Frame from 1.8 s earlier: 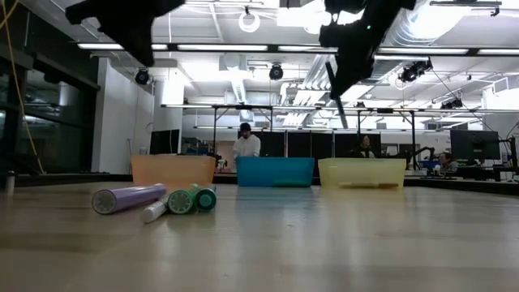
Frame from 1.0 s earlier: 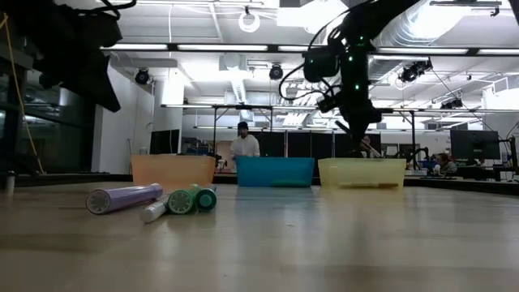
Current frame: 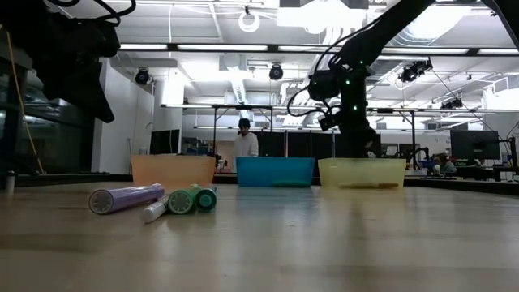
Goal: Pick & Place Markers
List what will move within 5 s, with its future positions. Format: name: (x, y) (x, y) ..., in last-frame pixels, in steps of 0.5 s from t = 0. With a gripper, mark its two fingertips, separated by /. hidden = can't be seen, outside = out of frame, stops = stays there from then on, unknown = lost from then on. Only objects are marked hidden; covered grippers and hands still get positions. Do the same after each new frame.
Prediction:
robot's left gripper: (113, 119)/(113, 118) (115, 117)/(115, 117) (121, 112)/(122, 111) (127, 106)/(128, 105) (133, 98)/(134, 97) (138, 116)/(138, 114) (139, 126)/(140, 124) (147, 109)/(149, 107) (134, 118)/(136, 117) (125, 161)/(128, 160) (164, 149)/(166, 147)
robot's right gripper: (357, 162)/(355, 159) (348, 159)/(350, 157) (327, 143)/(330, 142) (313, 111)/(316, 112) (306, 95)/(309, 97) (320, 100)/(322, 102) (348, 92)/(348, 93) (385, 72)/(382, 74) (405, 58)/(403, 62) (428, 78)/(428, 78) (433, 77)/(429, 81)

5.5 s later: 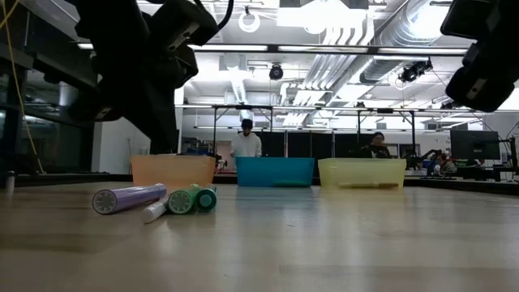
purple marker: (129, 198) (129, 198) (124, 198) (119, 197) (123, 197) (125, 197) (128, 187) (150, 139) (173, 91) (190, 54) (178, 97)
robot's left gripper: (171, 146)/(173, 145) (157, 154)/(178, 141) (130, 163)/(161, 149) (110, 201)/(145, 193) (82, 224)/(114, 231) (87, 231)/(96, 233) (104, 200)/(113, 201) (185, 113)/(193, 110) (226, 64)/(231, 61) (181, 63)/(183, 63) (171, 102)/(170, 103)

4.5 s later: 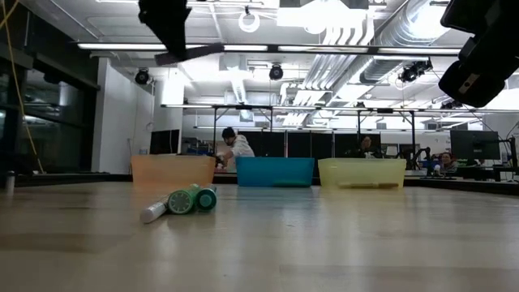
purple marker: (190, 54) (178, 97) (178, 116) (178, 137) (177, 158) (176, 179) stops
robot's left gripper: (181, 63)/(183, 63) (171, 102)/(170, 103) (172, 119)/(171, 120) (179, 145)/(179, 146) (173, 158)/(173, 159) (172, 160)/(172, 162) (174, 143)/(174, 145) (175, 122)/(175, 122) (180, 102)/(175, 97) (179, 71)/(165, 62) (202, 75)/(170, 68)

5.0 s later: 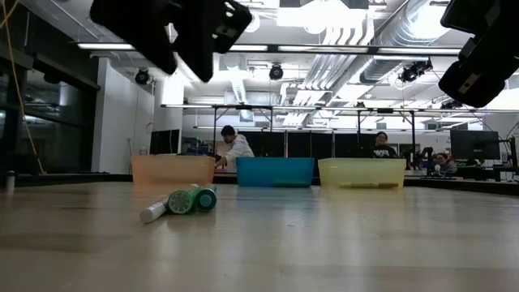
brown and white Expo marker: (159, 208) (159, 208) (159, 208) (159, 208) (159, 208) (159, 208) (155, 207) (146, 207) (137, 206) (136, 205) (157, 206)
green marker: (184, 200) (184, 200) (184, 200) (184, 200) (184, 200) (185, 199) (186, 198) (186, 198) (186, 198) (186, 198) (210, 197)
teal marker: (207, 199) (207, 199) (207, 199) (207, 199) (207, 199) (207, 199) (207, 199) (207, 199) (207, 199) (207, 199) (231, 197)
robot's left gripper: (202, 75)/(170, 68) (181, 95)/(139, 101) (145, 143)/(102, 153) (158, 175)/(114, 188) (175, 189)/(134, 202) (170, 196)/(132, 207) (157, 219)/(122, 227) (131, 243)/(117, 244) (118, 248)/(113, 247) (148, 234)/(145, 234) (237, 163)/(236, 163)
robot's right gripper: (474, 57)/(467, 66) (474, 57)/(467, 66) (474, 57)/(468, 66) (474, 58)/(468, 66) (474, 57)/(467, 66) (474, 57)/(467, 66) (474, 57)/(467, 66) (474, 57)/(467, 66) (474, 57)/(467, 66) (477, 62)/(467, 68) (428, 57)/(422, 60)

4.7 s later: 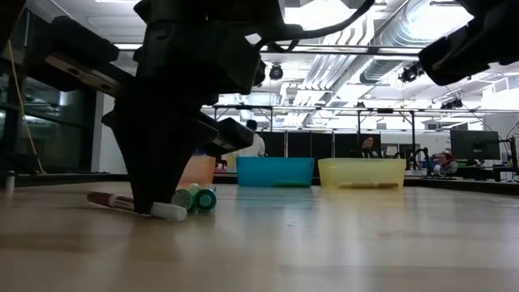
brown and white Expo marker: (136, 205) (171, 207) (205, 209) (239, 211) (251, 208) (264, 206) (268, 205) (266, 207) (273, 205) (290, 183) (301, 136)
green marker: (186, 198) (225, 196) (265, 195) (305, 193) (337, 192) (367, 191) (393, 191) (417, 190) (437, 189) (455, 189) (471, 188)
teal marker: (207, 199) (248, 197) (289, 194) (330, 192) (362, 191) (390, 191) (414, 190) (435, 189) (453, 189) (467, 189) (477, 188)
robot's left gripper: (165, 216)/(162, 216) (279, 110)/(279, 110) (278, 72)/(277, 71) (268, 96)/(256, 87) (255, 154)/(230, 150) (257, 207)/(238, 216) (244, 245)/(224, 256) (246, 263)/(241, 267) (251, 254)/(250, 255) (280, 192)/(280, 192) (300, 139)/(300, 139)
robot's right gripper: (453, 63)/(445, 67) (424, 36)/(419, 41) (417, 20)/(413, 27) (420, 29)/(414, 38) (421, 31)/(415, 40) (420, 36)/(415, 45) (427, 33)/(421, 42) (427, 33)/(421, 42) (426, 33)/(421, 42) (415, 26)/(411, 32) (403, 44)/(401, 48)

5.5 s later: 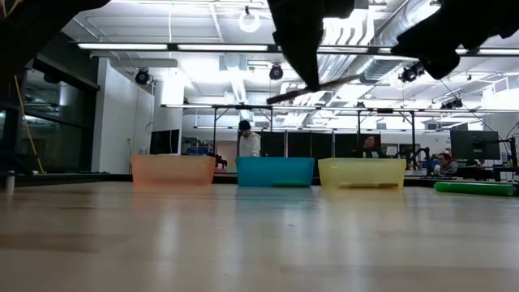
brown and white Expo marker: (313, 88) (327, 82) (327, 83) (327, 83) (327, 82) (326, 81) (335, 91) (350, 109) (365, 128) (370, 148) (360, 160)
green marker: (474, 188) (470, 188) (464, 188) (463, 188) (467, 188) (470, 188) (468, 188) stops
robot's left gripper: (314, 91)/(314, 91) (325, 85)/(326, 85) (326, 85)/(326, 85) (326, 85)/(326, 85) (326, 85)/(326, 85) (325, 86)/(327, 84) (313, 90)/(314, 90) (280, 98)/(280, 98) (278, 84)/(278, 84) (289, 90)/(288, 88) (287, 91)/(285, 89)
robot's right gripper: (395, 42)/(391, 51) (372, 39)/(365, 59) (351, 56)/(346, 72) (348, 65)/(345, 74) (349, 73)/(348, 75) (349, 71)/(348, 73) (349, 82)/(349, 84) (355, 109)/(356, 110) (382, 117)/(383, 118) (382, 133)/(384, 134) (363, 154)/(365, 156)

